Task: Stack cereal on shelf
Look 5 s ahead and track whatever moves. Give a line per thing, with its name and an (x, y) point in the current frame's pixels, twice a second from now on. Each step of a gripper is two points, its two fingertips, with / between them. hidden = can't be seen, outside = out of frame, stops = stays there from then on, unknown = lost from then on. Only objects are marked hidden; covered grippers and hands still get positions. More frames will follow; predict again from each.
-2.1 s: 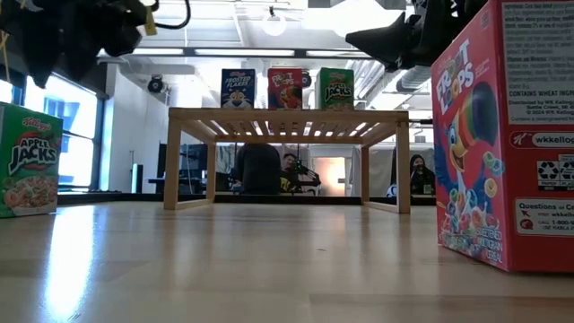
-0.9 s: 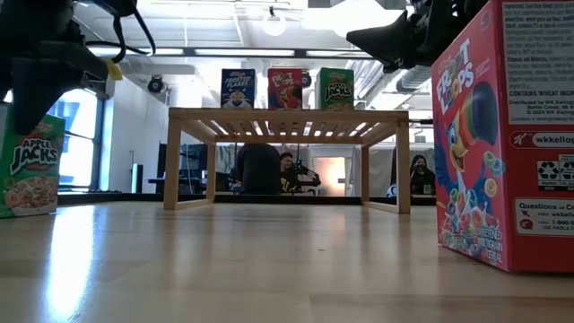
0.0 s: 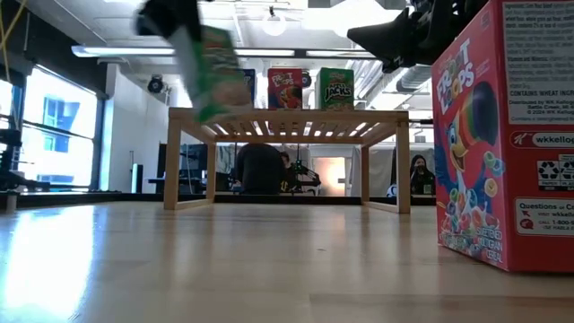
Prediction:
green Apple Jacks cereal box: (213, 74) (270, 125) (272, 157) (260, 166) (259, 166) (257, 166) (257, 166) (264, 133) (308, 68) (338, 63) (341, 83)
robot's left gripper: (183, 58)/(192, 44) (250, 110)/(251, 101) (258, 128)/(256, 120) (260, 127)/(258, 116) (244, 46)/(242, 37) (211, 30)/(211, 29) (196, 46)/(195, 45) (196, 51)/(196, 50) (198, 54)/(198, 53) stops
robot's right gripper: (347, 41)/(347, 41) (349, 39)/(349, 39) (349, 43)/(349, 43) (348, 49)/(348, 49) (331, 51)/(329, 60) (273, 66)/(278, 83) (248, 133)/(260, 137) (254, 140)/(259, 144) (312, 26)/(308, 31) (342, 56)/(339, 59) (342, 79)/(341, 81)

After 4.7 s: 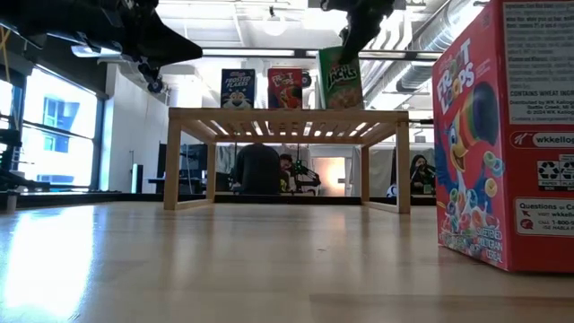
red Froot Loops cereal box: (509, 139) (509, 139) (509, 139) (509, 139) (509, 139) (509, 139) (509, 139) (509, 139) (513, 138) (434, 96) (325, 61)
robot's left gripper: (201, 53)/(201, 53) (201, 51)/(201, 51) (201, 51)/(201, 50) (203, 54)/(203, 53) (219, 58)/(219, 57) (230, 71)/(230, 71) (229, 81)/(229, 81) (227, 89)/(227, 89) stops
robot's right gripper: (341, 72)/(338, 74) (344, 80)/(342, 82) (340, 70)/(339, 71) (363, 41)/(362, 44) (364, 77)/(364, 77) (395, 57)/(395, 58) (436, 9)/(478, 53) (414, 29)/(533, 62) (446, 84)/(547, 99) (410, 67)/(455, 82) (319, 27)/(333, 44)

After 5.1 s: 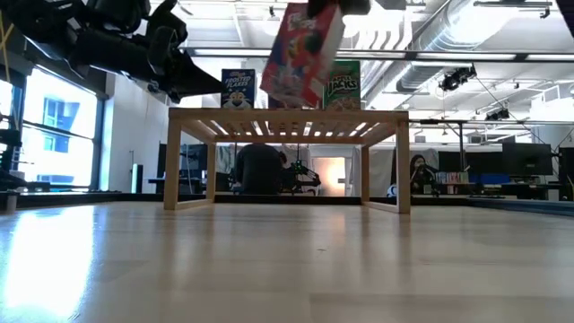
red Froot Loops cereal box: (302, 55) (298, 58) (297, 67) (294, 76) (279, 83) (277, 84) (277, 84) (277, 84) (280, 85) stops
robot's left gripper: (225, 88)/(225, 88) (226, 84)/(226, 84) (226, 81)/(226, 80) (226, 81)/(226, 81) (226, 81)/(226, 81) (226, 81)/(226, 81) (231, 89)/(231, 89) (245, 100)/(246, 100) (250, 95)/(251, 95) (261, 97)/(261, 97) (260, 95)/(260, 95)
robot's right gripper: (311, 29)/(321, 44) (309, 44)/(309, 50) (311, 55)/(311, 59) (308, 70)/(308, 72) (299, 67)/(301, 67) (302, 47)/(303, 48) (265, 86)/(265, 86) (273, 106)/(273, 106) (281, 107)/(281, 107) stops

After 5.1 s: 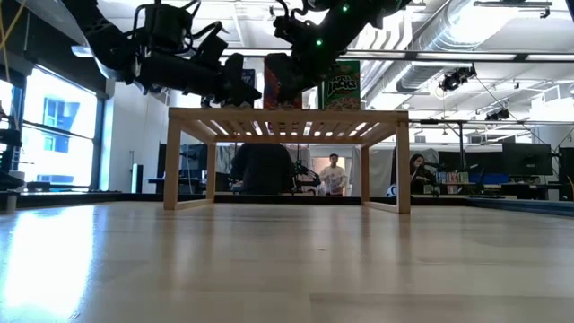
robot's left gripper: (261, 95)/(262, 95) (263, 84)/(263, 84) (250, 82)/(251, 81) (247, 72)/(247, 72) (258, 45)/(258, 45) (239, 63)/(241, 58) (171, 65)/(180, 54) (72, 41)/(94, 27) outside outside outside
robot's right gripper: (279, 107)/(279, 107) (279, 108)/(279, 108) (268, 90)/(268, 90) (283, 68)/(283, 68) (320, 79)/(320, 79) (322, 94)/(322, 94) (321, 94)/(321, 94) (321, 91)/(321, 91) stops

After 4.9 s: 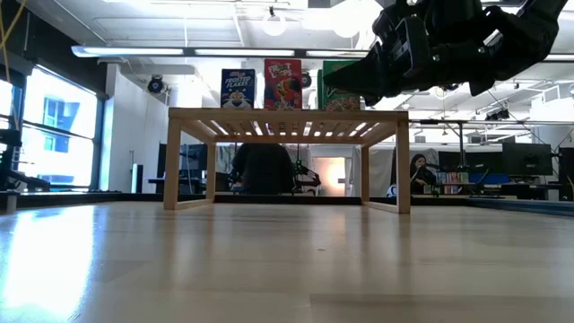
blue Frosted Flakes cereal box: hidden hidden (13, 49) (126, 42) (208, 50) (226, 79) (230, 84) stops
robot's left gripper: outside outside outside (114, 16)/(120, 8) (197, 31)/(197, 27) (220, 64)/(219, 63) (227, 60)/(226, 59) (223, 30)/(226, 28) (195, 58)/(195, 58) (217, 82)/(217, 82) (209, 72)/(209, 72)

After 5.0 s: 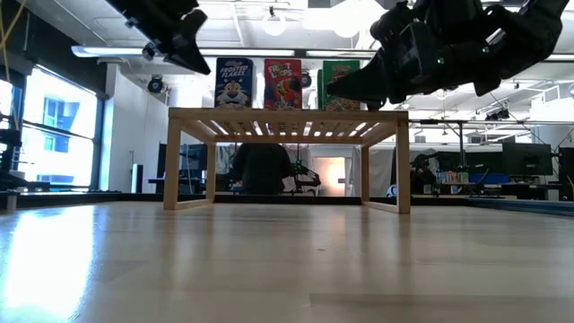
robot's left gripper: (209, 72)/(209, 72) (207, 62)/(207, 62) (188, 61)/(187, 61) (171, 72)/(171, 72) (165, 76)/(165, 76) (158, 92)/(158, 92) (159, 104)/(159, 104) stops
robot's right gripper: (324, 99)/(324, 99) (341, 71)/(341, 71) (402, 60)/(402, 60) (425, 73)/(425, 73) (438, 95)/(438, 95) (435, 106)/(435, 106) (435, 111)/(435, 111) stops

